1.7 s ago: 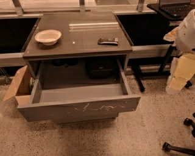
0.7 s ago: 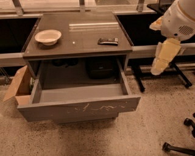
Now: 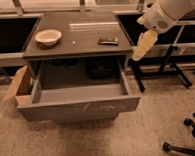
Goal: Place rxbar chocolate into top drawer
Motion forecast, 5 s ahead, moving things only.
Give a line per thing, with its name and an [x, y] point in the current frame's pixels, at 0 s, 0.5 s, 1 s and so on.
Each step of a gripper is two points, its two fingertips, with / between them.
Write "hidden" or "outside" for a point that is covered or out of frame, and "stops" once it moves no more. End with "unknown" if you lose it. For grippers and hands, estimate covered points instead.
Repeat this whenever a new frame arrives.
robot gripper: [136, 59]/[138, 21] [130, 55]/[134, 20] [122, 51]/[128, 19] [115, 47]/[122, 19] [109, 46]/[119, 20] [103, 44]/[116, 21] [101, 45]/[115, 24] [101, 46]/[115, 29] [101, 45]/[112, 33] [102, 44]/[107, 36] [102, 42]/[104, 38]

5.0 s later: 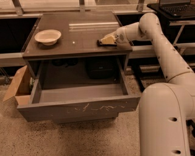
dark chocolate rxbar: [107, 43] [107, 42] [106, 42] [106, 41] [106, 42] [105, 43] [105, 43] [105, 43] [104, 43] [101, 41] [97, 34]
robot gripper: [102, 42]/[104, 38] [102, 41]/[103, 37] [102, 39]/[102, 36] [102, 38]/[102, 36] [100, 39]/[102, 35] [99, 42]/[105, 33] [99, 47]/[112, 31] [100, 48]/[110, 34] [100, 47]/[106, 36] [99, 43]/[103, 36] [96, 36]/[98, 29]

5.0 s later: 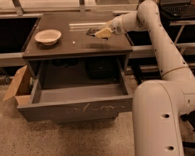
dark chocolate rxbar: [97, 34] [95, 36] [92, 43] [89, 52] [87, 59] [86, 65] [81, 72] [75, 80] [72, 86] [70, 91] [71, 94]
robot gripper: [96, 36]/[98, 29] [93, 38]/[96, 31] [91, 45]/[93, 37] [88, 54]/[89, 46] [86, 61]/[87, 53] [85, 67]/[86, 59] [79, 75]/[80, 67] [72, 83]/[73, 75] [69, 88]/[70, 81] [68, 93]/[70, 84] [68, 98]/[72, 83]

